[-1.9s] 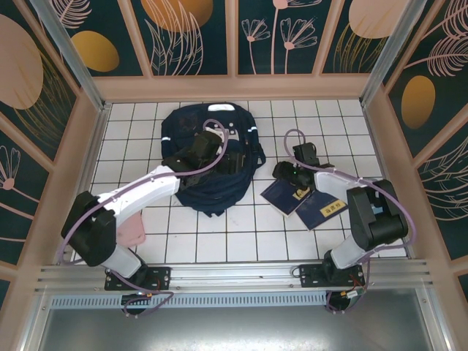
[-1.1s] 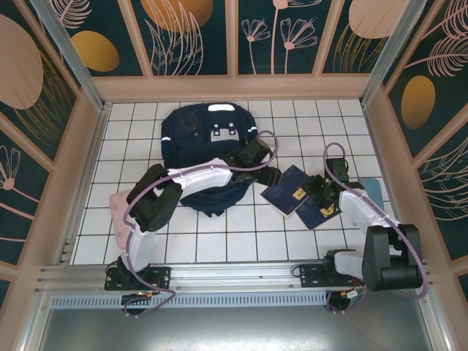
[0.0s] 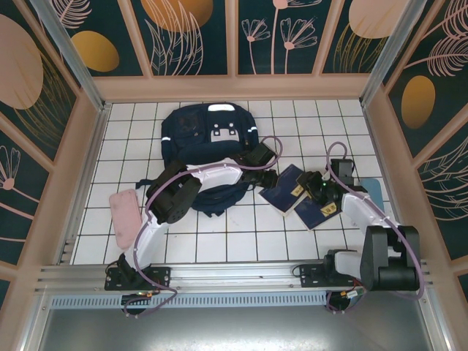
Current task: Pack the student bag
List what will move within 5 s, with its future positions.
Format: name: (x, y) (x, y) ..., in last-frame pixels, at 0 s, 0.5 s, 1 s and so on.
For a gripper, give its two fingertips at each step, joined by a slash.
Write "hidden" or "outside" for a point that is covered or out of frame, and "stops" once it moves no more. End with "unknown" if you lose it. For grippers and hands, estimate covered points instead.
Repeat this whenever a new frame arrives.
dark blue book with yellow label: (287, 189) (287, 185) (286, 166) (276, 149) (258, 143) (256, 137) (241, 118) (235, 109) (235, 110) (252, 122) (275, 134)
robot's left gripper: (270, 181)/(274, 182) (271, 182)/(275, 182) (263, 163)/(278, 166) (236, 142)/(254, 143) (251, 138)/(259, 139) (249, 136)/(250, 136) (233, 118)/(234, 117) (227, 111)/(228, 109) (224, 113)/(225, 111) (215, 140)/(229, 132) (210, 172)/(233, 179)
robot's right gripper: (299, 181)/(305, 190) (299, 184)/(302, 188) (309, 169)/(309, 170) (287, 144)/(287, 144) (272, 137)/(272, 137) (276, 131)/(281, 135) (265, 145)/(270, 157) (246, 126)/(244, 139) (244, 121)/(243, 124) (273, 130)/(273, 131) (304, 145)/(304, 146)

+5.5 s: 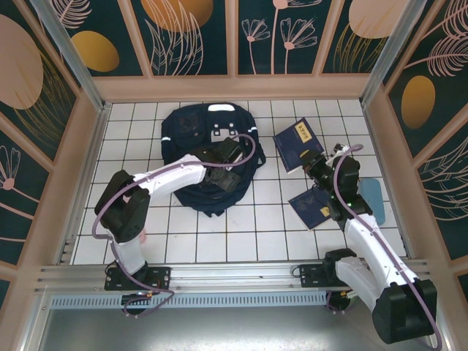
dark blue book with yellow label: (298, 146) (298, 146) (294, 153) (268, 171) (243, 169) hidden hidden hidden hidden hidden hidden
robot's left gripper: (214, 171)/(230, 181) (217, 166)/(225, 172) (219, 159)/(219, 159) (216, 140)/(216, 140) (223, 131)/(223, 131) (225, 131)/(225, 131) (224, 129)/(224, 129) (225, 128)/(225, 128) (223, 130)/(223, 130) (212, 151)/(221, 155) (218, 152)/(240, 159)
robot's right gripper: (304, 153)/(305, 154) (303, 155)/(304, 156) (302, 161)/(303, 162) (280, 176)/(281, 177) (255, 177)/(256, 178) (236, 147)/(236, 148) (223, 136)/(225, 138) (229, 145)/(235, 154) (244, 168)/(253, 175) (314, 171)/(327, 186) (317, 180)/(330, 193)

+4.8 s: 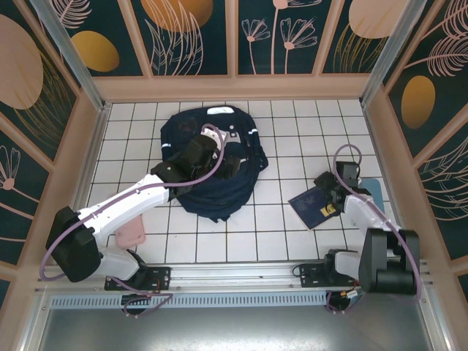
dark blue book with yellow label: (320, 205) (309, 199) (301, 195) (301, 195) (300, 194) (296, 192) (293, 187) (284, 174) (275, 160) (268, 149) (261, 135)
robot's left gripper: (213, 151)/(235, 159) (232, 158)/(251, 164) (252, 171)/(269, 174) (272, 182)/(283, 182) (278, 191)/(285, 191) (277, 192)/(283, 193) (277, 191)/(280, 191) (272, 171)/(287, 174) (246, 152)/(261, 148) (260, 146)/(262, 145) (250, 125)/(251, 124)
robot's right gripper: (321, 181)/(334, 196) (304, 170)/(317, 181) (305, 172)/(319, 181) (310, 190)/(320, 197) (308, 192)/(318, 198) (306, 191)/(313, 196) (303, 185)/(304, 185) (308, 170)/(309, 171) (288, 150)/(289, 151) (284, 149)/(284, 150) (284, 150)/(292, 160)

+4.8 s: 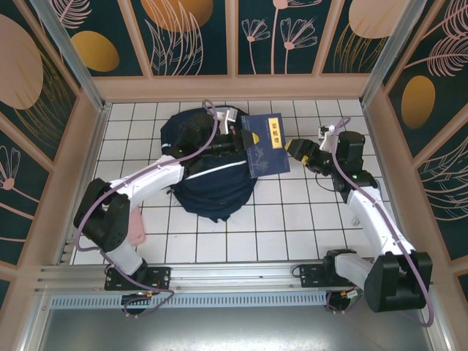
dark blue book with yellow label: (265, 146) (254, 120) (252, 120) (249, 125) (290, 135) (292, 152) (292, 154) (272, 159) (252, 164) (240, 167) hidden
robot's left gripper: (256, 139)/(257, 138) (243, 117)/(244, 116) (240, 118)/(241, 117) (230, 124)/(235, 116) (221, 151)/(240, 151) (228, 170)/(244, 179) (233, 169)/(234, 170) (227, 146)/(227, 146) (229, 141)/(229, 141) (230, 139)/(230, 139) (229, 137)/(229, 137)
robot's right gripper: (287, 145)/(296, 153) (265, 150)/(268, 161) (264, 136)/(262, 146) (266, 137)/(266, 138) (301, 146)/(302, 146) (303, 160)/(304, 161) (302, 162)/(302, 163) (290, 179)/(291, 179) (260, 185)/(260, 186) (243, 161)/(244, 161) (229, 149)/(230, 150)

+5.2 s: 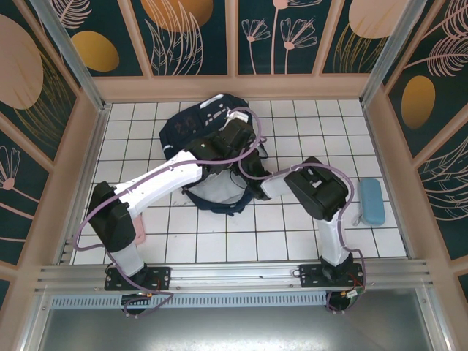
navy blue backpack: (213, 151) (216, 154) (220, 156) (221, 157) (221, 155) (221, 148) (222, 142) stops
robot's left gripper: (228, 135)/(228, 135) (231, 133)/(232, 133) (246, 138)/(253, 140) (207, 147)/(230, 147) (183, 171)/(205, 166) (185, 173)/(205, 168) (170, 168)/(189, 158) (158, 177)/(177, 164) (161, 178)/(180, 165) (175, 178)/(190, 167) (196, 181)/(205, 172)
robot's right gripper: (222, 143)/(225, 149) (238, 161)/(242, 171) (272, 173)/(279, 182) (258, 179)/(271, 187) (249, 180)/(258, 185) (264, 148)/(273, 153) (237, 173)/(248, 175) (216, 187)/(225, 188) (220, 187)/(225, 188) (223, 188)/(224, 188) (218, 186)/(219, 186)

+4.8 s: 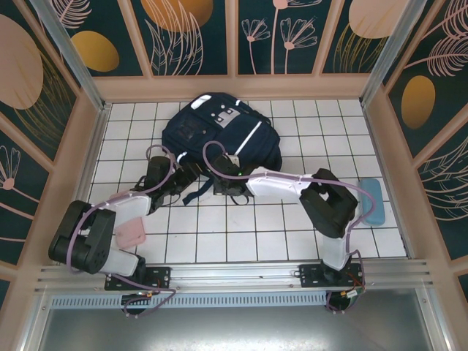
navy blue backpack: (222, 143) (221, 143) (219, 144) (218, 144) (218, 144) (217, 143) (216, 143) (216, 143) (214, 143) (215, 148) (212, 150)
robot's left gripper: (189, 179)/(199, 170) (204, 174)/(209, 168) (206, 172)/(207, 171) (197, 173)/(197, 173) (195, 174)/(196, 173) (195, 173)/(196, 172) (195, 173)/(196, 173) (195, 174)/(195, 174) (191, 170)/(191, 169) (179, 167)/(188, 160) (165, 181)/(178, 169)
robot's right gripper: (224, 185)/(224, 185) (217, 187)/(217, 187) (226, 186)/(227, 186) (264, 181)/(264, 181) (237, 190)/(246, 189) (227, 194)/(236, 193) (230, 188)/(231, 187) (244, 184)/(244, 184) (258, 178)/(258, 178) (237, 187)/(237, 187) (211, 190)/(211, 190)

